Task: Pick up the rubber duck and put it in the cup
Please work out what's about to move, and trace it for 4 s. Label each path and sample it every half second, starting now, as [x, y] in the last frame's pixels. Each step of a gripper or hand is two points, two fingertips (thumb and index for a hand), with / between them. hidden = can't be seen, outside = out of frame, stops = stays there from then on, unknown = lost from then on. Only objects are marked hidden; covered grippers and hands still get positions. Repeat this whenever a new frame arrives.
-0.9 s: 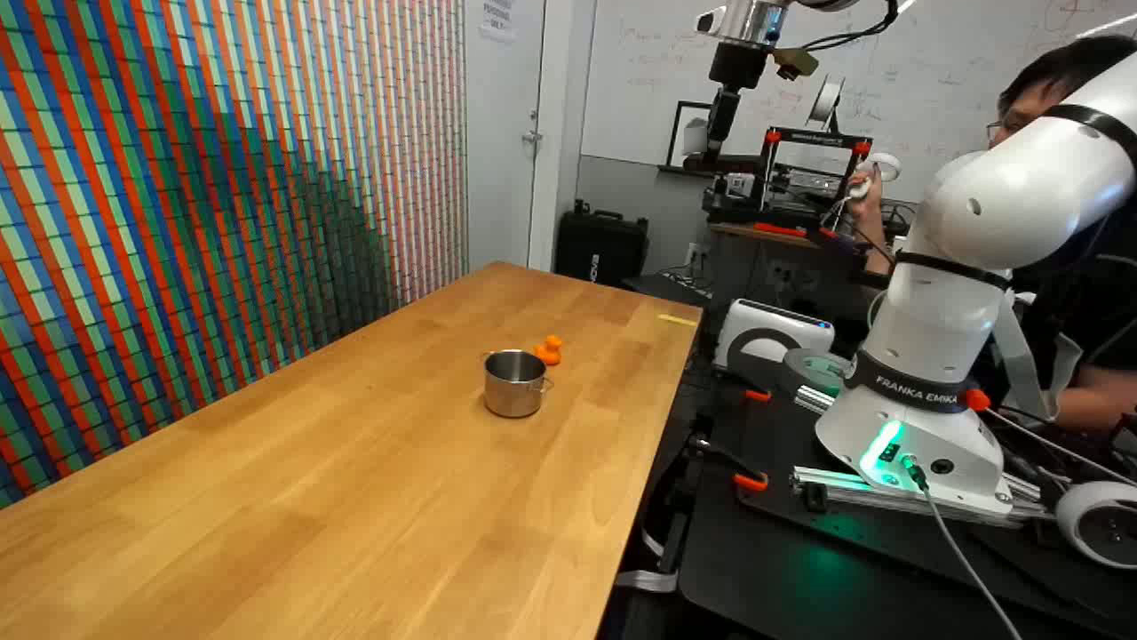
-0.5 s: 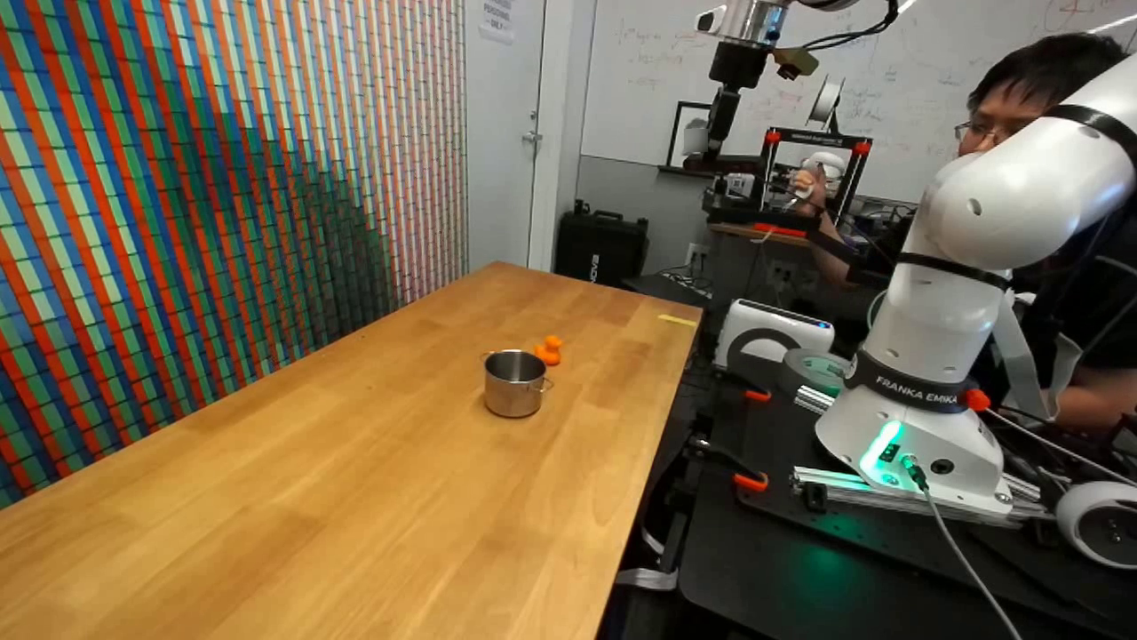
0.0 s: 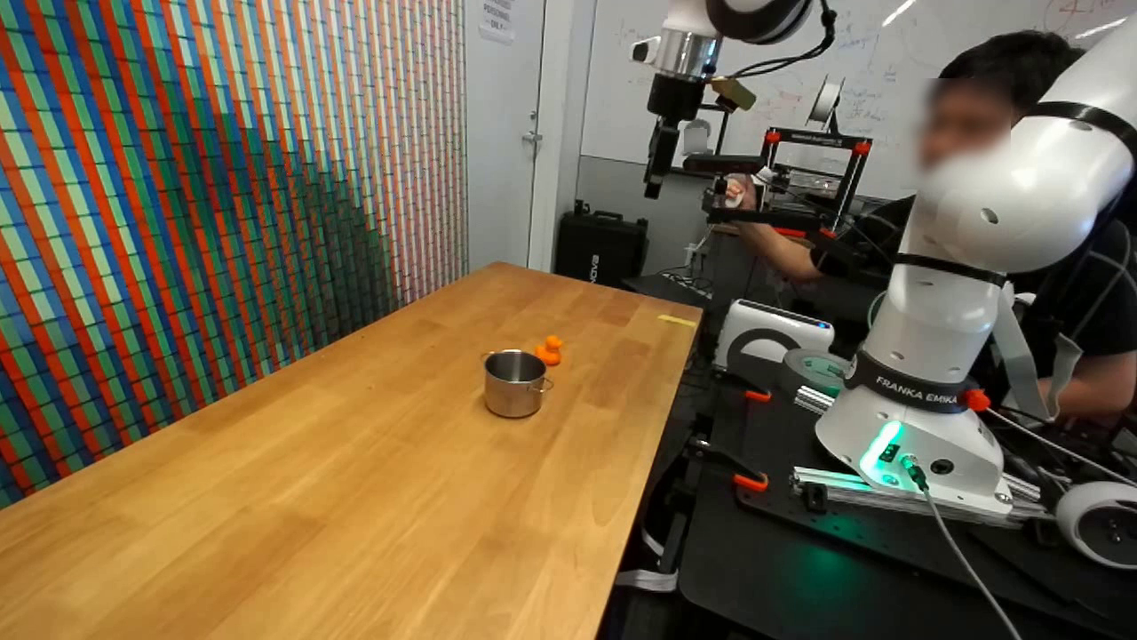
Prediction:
orange rubber duck: [549, 352] [549, 352] [549, 352] [549, 352] [551, 352] [550, 339] [536, 303] [533, 323] hidden
operator's hand with controller: [748, 180]/[728, 185] [708, 220]/[692, 228] [689, 237]/[671, 248] [686, 239]/[669, 248] [696, 229]/[680, 238] [716, 185]/[700, 192] [719, 183]/[703, 192] [713, 185]/[697, 195] [719, 179]/[701, 180]
gripper: [650, 182]/[652, 197] [596, 249]/[593, 271] [575, 308]/[570, 330] [563, 345]/[559, 368] [547, 353]/[544, 367] [548, 341]/[544, 350] [534, 306]/[527, 311] [531, 333]/[524, 337] [523, 337]/[512, 345]

